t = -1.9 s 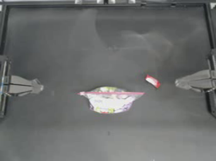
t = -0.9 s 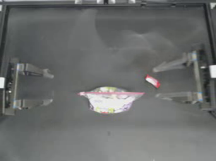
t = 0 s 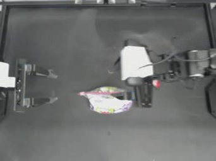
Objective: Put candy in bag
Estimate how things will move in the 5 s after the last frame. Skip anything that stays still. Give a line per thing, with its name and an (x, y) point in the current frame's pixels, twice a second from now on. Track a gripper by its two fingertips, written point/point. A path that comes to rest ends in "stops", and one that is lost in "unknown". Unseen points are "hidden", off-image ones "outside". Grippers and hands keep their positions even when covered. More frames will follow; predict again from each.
left gripper: (57, 77)/(57, 98) (57, 77)/(58, 98) (58, 77)/(58, 98) (59, 77)/(59, 98) (60, 78)/(60, 99) (61, 78)/(61, 99) stops
right gripper: (109, 72)/(110, 97) (89, 76)/(91, 101) (82, 82)/(84, 105) (80, 83)/(82, 106) (78, 84)/(80, 105) (78, 85)/(80, 103) (78, 88)/(80, 101) (79, 91)/(79, 98) (79, 92)/(79, 97) (79, 92)/(79, 96) (79, 93)/(80, 95)

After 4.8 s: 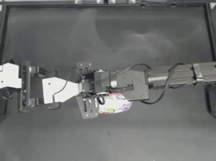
left gripper: (61, 78)/(61, 99) (63, 79)/(64, 100) (66, 79)/(66, 100) (70, 81)/(70, 102) (74, 82)/(74, 102) (77, 83)/(77, 102) (81, 83)/(81, 102) (81, 84)/(81, 102) (81, 84)/(81, 102) (82, 86)/(82, 100) (84, 89)/(83, 97)
right gripper: (79, 93)/(79, 95) (80, 93)/(80, 95) (81, 92)/(81, 95) (82, 92)/(82, 94) (83, 92)/(84, 94) (85, 92)/(85, 94) stops

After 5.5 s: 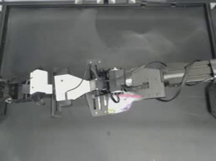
right gripper: (86, 92)/(86, 94) (86, 92)/(86, 94) (86, 92)/(87, 94) (89, 92)/(90, 94) (95, 92)/(95, 94) (102, 92)/(102, 94) (111, 92)/(111, 94) (123, 92)/(122, 94) (132, 92)/(132, 94) (137, 92)/(137, 95) (139, 92)/(139, 95)

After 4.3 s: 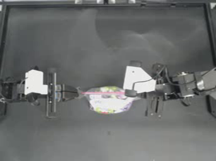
left gripper: (81, 92)/(81, 94) (81, 92)/(81, 94) (81, 92)/(81, 94) (82, 93)/(81, 95) (85, 93)/(85, 95) (89, 94)/(88, 96) (92, 96)/(91, 98) (93, 98)/(93, 99) stops
right gripper: (136, 92)/(135, 94) (139, 92)/(138, 95) (139, 92)/(139, 95) (139, 92)/(139, 95) (136, 93)/(135, 95) (133, 94)/(132, 96) (131, 95)/(131, 97) (130, 95)/(130, 97) (130, 92)/(129, 99) (130, 89)/(127, 103) (133, 82)/(130, 100)

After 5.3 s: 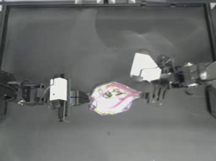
red and white wrapped candy: hidden (153, 82) (153, 82) (153, 82) (153, 82) (152, 82) (151, 82) (149, 79) (147, 76) (126, 87) (113, 95)
right gripper: (138, 75)/(134, 94) (149, 68)/(142, 85) (151, 70)/(143, 84) (151, 75)/(144, 88) (151, 77)/(145, 87) (150, 79)/(147, 86) (149, 79)/(146, 84) (147, 76)/(144, 81) (145, 73)/(142, 78) (124, 84)/(122, 90) (111, 92)/(109, 97)

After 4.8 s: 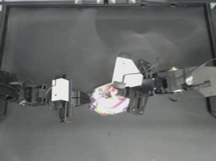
red and white wrapped candy: (115, 92) (110, 97) (109, 98) (110, 98) (110, 98) (111, 98) (111, 99) stops
left gripper: (94, 98)/(94, 100) (94, 98)/(94, 100) (94, 98)/(94, 100) (94, 99)/(94, 101) (94, 100)/(93, 102) (93, 101)/(93, 103) (93, 101)/(92, 102) (92, 99)/(92, 101) (90, 97)/(90, 99) (88, 96)/(87, 97) (84, 94)/(84, 96)
right gripper: (113, 89)/(112, 95) (108, 94)/(107, 99) (109, 95)/(107, 102) (111, 91)/(109, 101) (113, 86)/(110, 100) (115, 83)/(112, 99) (117, 82)/(114, 98) (119, 82)/(116, 98) (121, 81)/(118, 97) (122, 81)/(119, 97) (123, 81)/(120, 96)

